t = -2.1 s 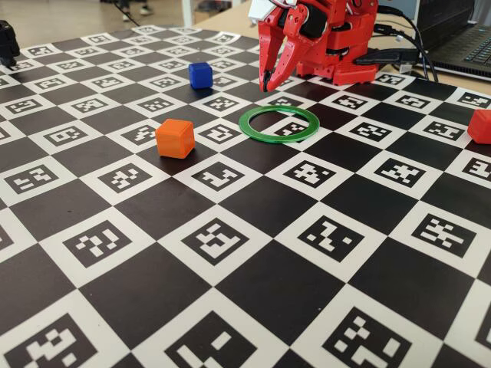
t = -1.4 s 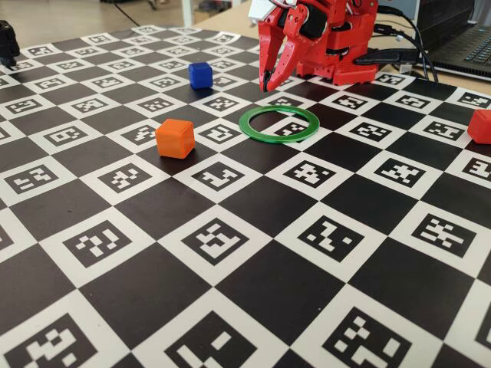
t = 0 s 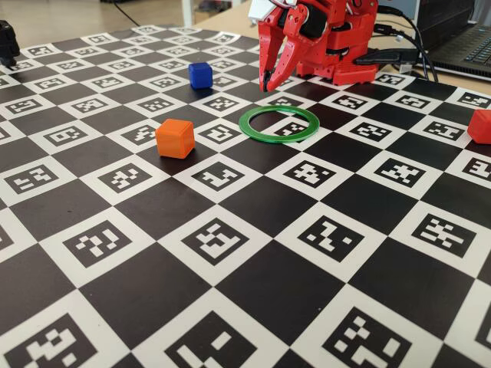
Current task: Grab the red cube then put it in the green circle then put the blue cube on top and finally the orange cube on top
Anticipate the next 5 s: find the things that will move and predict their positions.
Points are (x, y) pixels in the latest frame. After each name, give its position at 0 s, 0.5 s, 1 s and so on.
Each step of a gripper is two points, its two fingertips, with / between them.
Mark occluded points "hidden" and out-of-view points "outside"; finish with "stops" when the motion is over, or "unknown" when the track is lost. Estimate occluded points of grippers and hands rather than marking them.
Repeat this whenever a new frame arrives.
red robot gripper: (269, 90)/(263, 90) (272, 91)/(265, 92) (277, 85)/(271, 85) outside outside outside outside (489, 27)/(474, 39) (489, 53)/(478, 61) (489, 106)/(479, 102) (489, 137)/(476, 125)

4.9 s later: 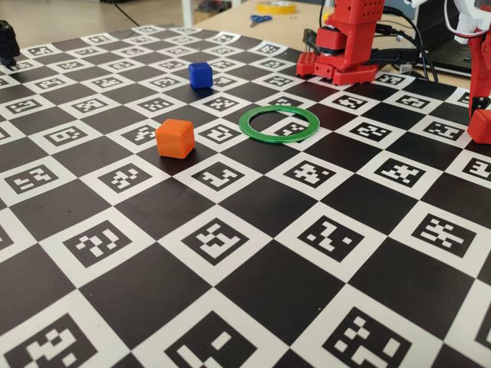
red cube: (485, 127) (486, 126) (488, 125) (489, 106) (463, 64) (380, 22) (305, 41) (289, 68) (285, 91) (284, 99) (282, 107)
red robot gripper: (489, 136)/(476, 125) (489, 137)/(477, 123) (489, 138)/(479, 121) (489, 118)/(488, 102) (470, 77)/(462, 60) (375, 34)/(384, 21) (288, 52)/(316, 40) (273, 80)/(302, 67) (269, 103)/(296, 90) (262, 111)/(295, 98) (255, 119)/(294, 105)

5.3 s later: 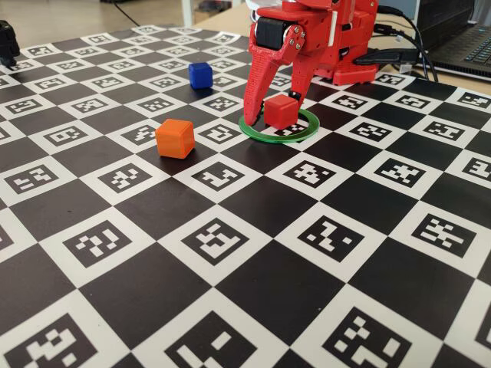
red robot gripper: (250, 124)/(293, 110) (245, 117)/(296, 102) (216, 68)/(280, 72) (189, 44)/(252, 50) (162, 20)/(224, 27) (161, 37)/(220, 43) (163, 55)/(219, 61) (165, 71)/(218, 75) (170, 78)/(217, 79) (177, 80)/(217, 81) (185, 82)/(216, 81)

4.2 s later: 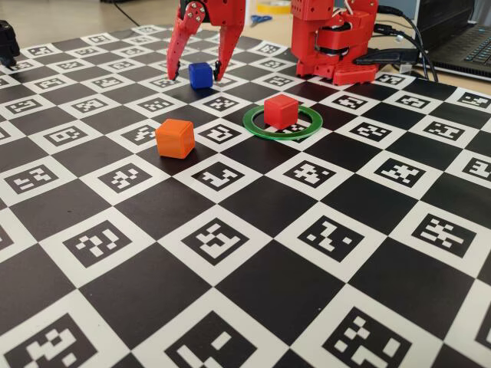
blue cube: (200, 75) (201, 75) (202, 75) (217, 65) (237, 47) (270, 47) (280, 53) (288, 62) (288, 73) (286, 81) (282, 85)
red robot gripper: (173, 80)/(217, 81) (180, 81)/(216, 81) (188, 82)/(216, 81) (202, 74)/(231, 69) (222, 57)/(251, 51) (255, 59)/(283, 48) (266, 64)/(294, 53) (275, 72)/(302, 61) (275, 83)/(302, 72) (273, 91)/(300, 80) (269, 96)/(296, 85)

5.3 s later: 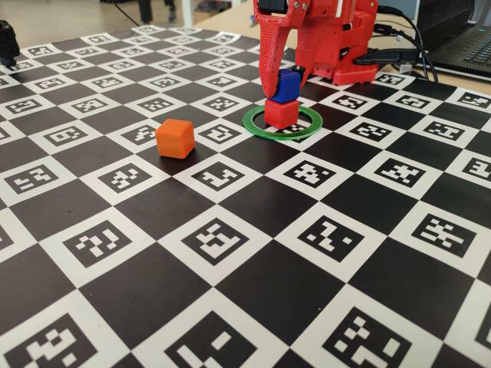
red robot gripper: (269, 97)/(296, 85) (249, 95)/(296, 86) (236, 55)/(297, 56) (222, 16)/(297, 26) (205, 18)/(297, 35) (177, 47)/(284, 66) (148, 71)/(255, 92) (122, 93)/(220, 116) (114, 115)/(205, 136) (117, 130)/(202, 150) (124, 141)/(193, 155)

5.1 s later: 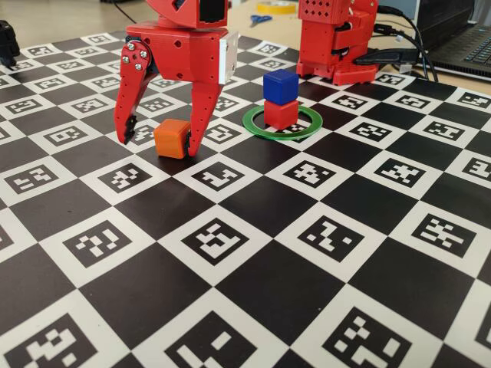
orange cube: (173, 139) (173, 139) (182, 125) (191, 112) (200, 99) (229, 46) (264, 11) (287, 19) (286, 40) (280, 51) (281, 55)
red robot gripper: (125, 143)/(191, 156) (135, 147)/(195, 156) (150, 136)/(203, 142) (166, 126)/(212, 127) (181, 115)/(220, 112) (209, 63)/(247, 60) (244, 28)/(281, 22) (271, 35)/(302, 23) (272, 57)/(299, 41) (267, 67)/(295, 52) (268, 71)/(295, 56)

